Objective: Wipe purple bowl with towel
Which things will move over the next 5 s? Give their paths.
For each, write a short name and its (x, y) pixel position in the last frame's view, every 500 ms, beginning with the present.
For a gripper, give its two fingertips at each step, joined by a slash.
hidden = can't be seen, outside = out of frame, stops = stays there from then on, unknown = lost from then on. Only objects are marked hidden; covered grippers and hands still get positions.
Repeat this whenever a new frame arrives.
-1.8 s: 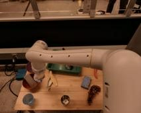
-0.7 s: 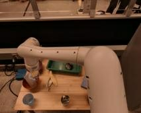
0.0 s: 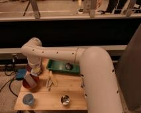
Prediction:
small pale blue towel: (36, 73) (36, 70) (36, 70) (35, 69) (34, 69) (34, 68) (33, 68) (33, 68) (34, 67) (35, 66) (32, 66)
robot's right gripper: (34, 73)/(34, 72) (35, 70)/(35, 69) (34, 69)/(34, 68) (34, 68)/(34, 67) (33, 67)/(32, 66) (33, 68)/(32, 66) (32, 68)/(32, 67) (33, 68)/(32, 67) (33, 67)/(33, 67) (34, 66)/(34, 66) (31, 66)/(31, 66)

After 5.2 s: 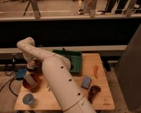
small pale blue towel: (31, 67) (33, 66) (35, 66) (36, 66) (35, 68) (33, 69) (38, 68) (35, 65) (31, 67) (33, 69) (35, 67)
robot's right gripper: (30, 67)/(30, 66) (30, 69)/(30, 69) (36, 68)/(36, 68) (35, 65)/(35, 65) (31, 66)/(31, 65) (33, 70)/(32, 69) (37, 68)/(36, 68) (34, 66)/(33, 65) (31, 67)/(30, 67) (31, 70)/(31, 69) (35, 68)/(34, 67)

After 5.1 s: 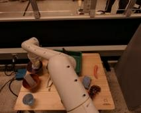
small pale blue towel: (36, 66) (33, 65) (30, 68) (32, 70) (34, 67) (35, 65) (35, 68) (37, 69) (37, 69) (36, 67) (34, 66)
robot's right gripper: (35, 67)/(34, 66) (32, 65)/(32, 65) (29, 69)/(29, 68) (34, 71)/(33, 71) (38, 67)/(37, 67) (35, 66)/(34, 65) (33, 69)/(33, 68) (34, 71)/(34, 71) (37, 69)/(37, 68) (36, 66)/(36, 66) (33, 66)/(33, 66)

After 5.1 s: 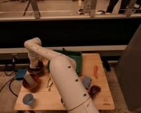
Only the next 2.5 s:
small pale blue towel: (34, 66) (32, 69) (36, 69) (38, 66) (35, 65) (33, 67)
robot's right gripper: (33, 66)/(32, 66) (31, 69)/(30, 69) (35, 69)/(35, 69) (38, 67)/(38, 66) (35, 65)/(34, 65) (33, 67)/(32, 67)

